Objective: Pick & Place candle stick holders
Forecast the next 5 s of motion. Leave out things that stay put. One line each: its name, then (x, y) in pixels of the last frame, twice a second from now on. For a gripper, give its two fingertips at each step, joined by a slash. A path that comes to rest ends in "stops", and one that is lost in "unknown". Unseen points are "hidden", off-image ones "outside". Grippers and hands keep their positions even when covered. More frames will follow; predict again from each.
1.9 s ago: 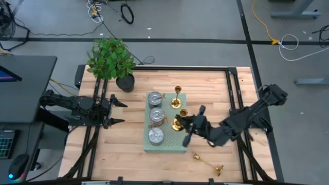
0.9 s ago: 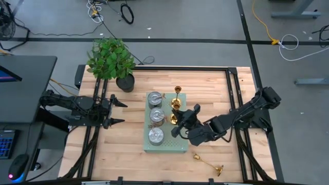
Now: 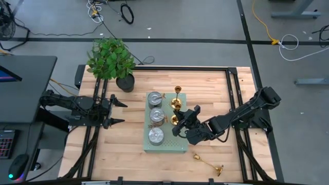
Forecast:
robot's right gripper: (174, 110)/(174, 110) (173, 111)/(173, 110) (172, 113)/(173, 111) (171, 115)/(176, 110) (176, 120)/(181, 113) (197, 142)/(200, 137) (209, 159)/(212, 153) (208, 164)/(212, 157) (205, 165)/(209, 158) (203, 164)/(207, 158) (204, 164)/(206, 161)

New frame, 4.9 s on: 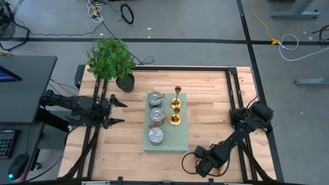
gold candlestick holder: (210, 164) (210, 166) (215, 152) (200, 144) (184, 138) (175, 134) stops
robot's right gripper: (203, 164)/(206, 160) (205, 163)/(205, 163) (210, 151)/(210, 151) (195, 128)/(195, 128) (181, 133)/(181, 133) (171, 130)/(171, 130) (169, 130)/(170, 129) (170, 130)/(170, 129) (173, 131)/(174, 129) (173, 132)/(174, 130) (172, 135)/(176, 128)

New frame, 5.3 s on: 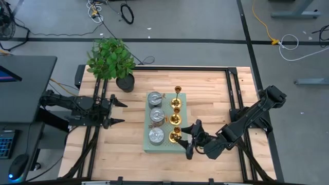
robot's right gripper: (174, 139)/(178, 129) (186, 137)/(190, 128) (198, 117)/(197, 108) (213, 103)/(213, 95) (208, 102)/(209, 96) (208, 99)/(209, 95) stops

